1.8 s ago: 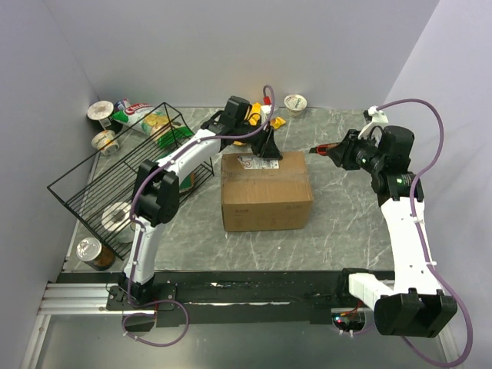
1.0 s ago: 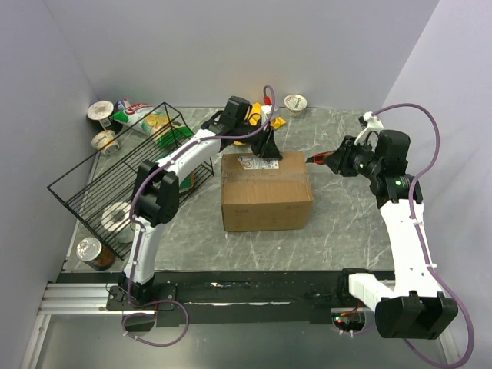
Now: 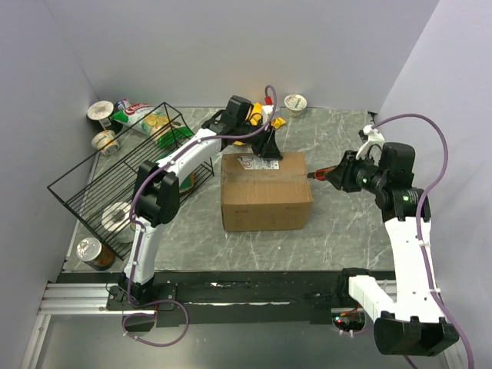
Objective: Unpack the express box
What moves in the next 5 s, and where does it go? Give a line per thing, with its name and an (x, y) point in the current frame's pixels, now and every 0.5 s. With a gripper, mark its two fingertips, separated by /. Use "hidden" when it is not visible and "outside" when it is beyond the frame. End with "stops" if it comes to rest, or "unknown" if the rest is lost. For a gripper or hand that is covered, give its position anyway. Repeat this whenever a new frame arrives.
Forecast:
red utility knife: (331, 173) (334, 187) (337, 191) (334, 156) (310, 149) (298, 146) (290, 148) (315, 142) (340, 157) (349, 166) (353, 179)
robot's left gripper: (279, 154)/(281, 158) (278, 154)/(281, 157) (277, 147)/(281, 153) (273, 135)/(277, 149) (283, 137)/(282, 155) (285, 144)/(284, 151) (285, 147)/(285, 150) (285, 136)/(285, 150) (254, 138)/(259, 151) (244, 155)/(250, 167) (242, 155)/(248, 167)
robot's right gripper: (326, 176)/(331, 176) (330, 187)/(335, 187) (336, 194)/(342, 192) (328, 158)/(333, 155) (305, 153)/(308, 148) (291, 151)/(294, 145) (289, 151)/(292, 147) (307, 145)/(310, 142) (341, 163)/(344, 165) (351, 164)/(352, 167) (353, 178)/(356, 182)

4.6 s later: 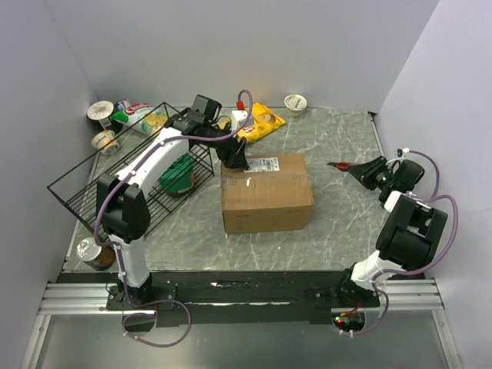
red utility knife: (350, 168) (354, 181) (351, 196) (351, 196) (351, 196) (351, 196) (351, 196) hidden (351, 196) stops
round orange sponge: hidden hidden hidden hidden hidden hidden hidden (263, 202) (254, 194) hidden hidden
robot's left gripper: (243, 155)/(249, 168) (242, 155)/(248, 167) (241, 155)/(246, 167) (243, 157)/(247, 171) (248, 159)/(251, 172) (250, 161)/(253, 174) (253, 160)/(256, 172) (254, 161)/(258, 171) (241, 153)/(248, 176) (256, 145)/(260, 174) (263, 141)/(266, 171)
robot's right gripper: (350, 167)/(352, 170) (354, 180)/(359, 188) (362, 195)/(373, 212) (315, 184)/(329, 178) (284, 188)/(289, 171) (277, 187)/(280, 170) (280, 198)/(280, 185) (281, 221)/(281, 221) (276, 222)/(276, 222) (279, 220)/(279, 220) (283, 210)/(283, 210)

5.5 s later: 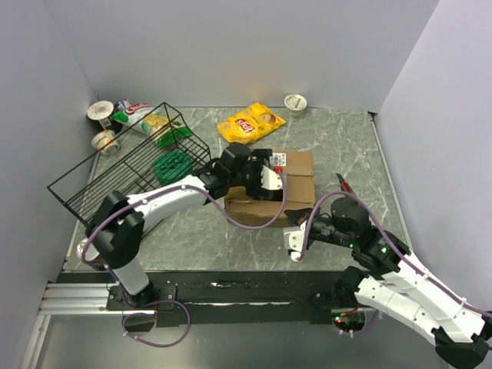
cardboard box: (271, 188) (278, 180) (280, 184) (284, 189) (289, 194) (289, 195) (289, 194) stops
purple zigzag sponge: hidden (269, 185) (272, 188) (275, 189) (278, 195) (278, 197) (279, 196) (280, 196) (280, 196) (282, 195) (285, 196)
round orange sponge: hidden (275, 183) (277, 190) (281, 192) (282, 199) (283, 201) (282, 201) hidden hidden hidden hidden
robot's left gripper: (268, 156)/(268, 183) (272, 140)/(274, 159) (258, 137)/(258, 142) (261, 148)/(261, 148) (261, 154)/(261, 154) (260, 155)/(260, 155) (262, 153)/(262, 153) stops
robot's right gripper: (283, 213)/(283, 213) (289, 212)/(289, 212) (293, 220)/(293, 220) (316, 228)/(318, 203) (285, 163)/(294, 146) (286, 189)/(289, 179) (296, 234)/(296, 229) (287, 175)/(287, 175) (285, 196)/(285, 196) (286, 218)/(286, 214) (283, 188)/(286, 182)

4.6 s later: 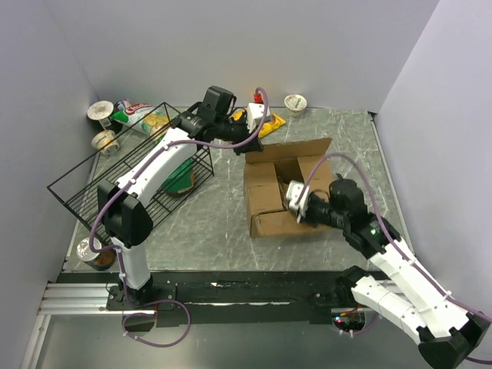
cardboard box: (291, 191) (290, 191) (290, 193) (291, 195) (287, 197) (282, 197) (283, 194) (283, 191) stops
purple zigzag sponge: (283, 194) (285, 197) (287, 185) (289, 173) hidden hidden hidden hidden (359, 171) hidden (359, 171)
blue and green sponge pack: hidden (310, 200) (310, 202) (310, 203) (307, 201) (303, 197) (304, 187) (305, 189) (306, 191) stops
round orange sponge: hidden hidden hidden (280, 200) (277, 196) (274, 191) (276, 190) (280, 195) (284, 200) (288, 204) (287, 204)
robot's left gripper: (264, 150)/(264, 150) (264, 151)/(264, 151) (264, 151)/(264, 151) (262, 152)/(262, 152) (261, 152)/(261, 152) (254, 153)/(254, 153) (251, 151)/(251, 151) (256, 142)/(256, 142) (254, 149)/(254, 149) stops
robot's right gripper: (287, 209)/(289, 205) (281, 192)/(286, 181) (278, 193)/(281, 187) (294, 160)/(294, 160) (369, 130)/(369, 130) (367, 156)/(367, 156) (355, 153)/(368, 154) (293, 158)/(299, 150) (283, 185)/(283, 185) (314, 155)/(316, 154) (299, 177)/(307, 168)

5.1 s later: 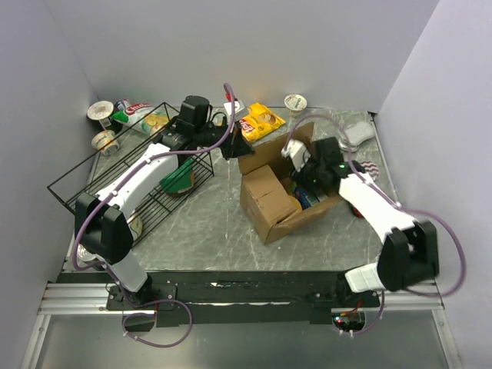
blue and green sponge pack: (307, 194) (305, 193) (299, 140) (312, 146) (326, 168) (319, 169) hidden hidden hidden hidden hidden
round orange sponge: (287, 204) hidden (281, 204) (277, 205) (273, 207) (273, 207) (273, 207) (274, 206) (276, 205) (282, 207) (284, 210)
robot's left gripper: (255, 152)/(255, 152) (253, 152)/(253, 152) (251, 148)/(251, 148) (248, 149)/(248, 149) (244, 151)/(244, 151) (243, 152)/(243, 152) (244, 151)/(244, 151) (247, 152)/(247, 152) (246, 153)/(246, 153) (250, 150)/(250, 150) (253, 151)/(253, 151)
robot's right gripper: (298, 187)/(306, 177) (302, 190)/(302, 190) (298, 135)/(298, 135) (353, 112)/(353, 112) (326, 151)/(333, 149) (318, 129)/(334, 122) (271, 167)/(273, 161) (284, 218)/(285, 213) (267, 193)/(268, 188) (248, 190)/(249, 184) (236, 215)/(236, 209)

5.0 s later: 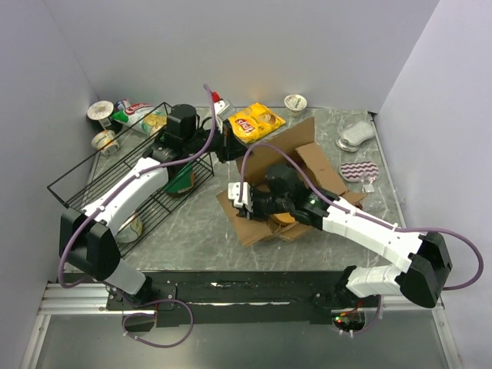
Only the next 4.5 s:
cardboard box: (287, 188) (281, 190) (278, 194) (275, 196) (278, 197) (272, 195) (260, 192) stops
round orange sponge: (284, 210) (281, 212) (278, 217) (277, 217) (275, 199) (300, 171) (327, 170) (322, 199) (321, 204) (321, 204)
robot's left gripper: (252, 152)/(252, 152) (246, 158)/(246, 158) (244, 162)/(244, 162) (244, 164)/(244, 164) (244, 162)/(244, 162) (242, 162)/(242, 162) (221, 161)/(221, 161) (219, 162)/(219, 162) (216, 151)/(226, 164) (209, 105)/(227, 122)
robot's right gripper: (237, 214)/(237, 208) (262, 177)/(264, 172) (269, 212)/(274, 195) (274, 224)/(280, 205) (277, 212)/(277, 212) (292, 169)/(292, 169) (333, 163)/(333, 163) (320, 198)/(333, 189) (346, 120)/(375, 110) (361, 122)/(392, 122)

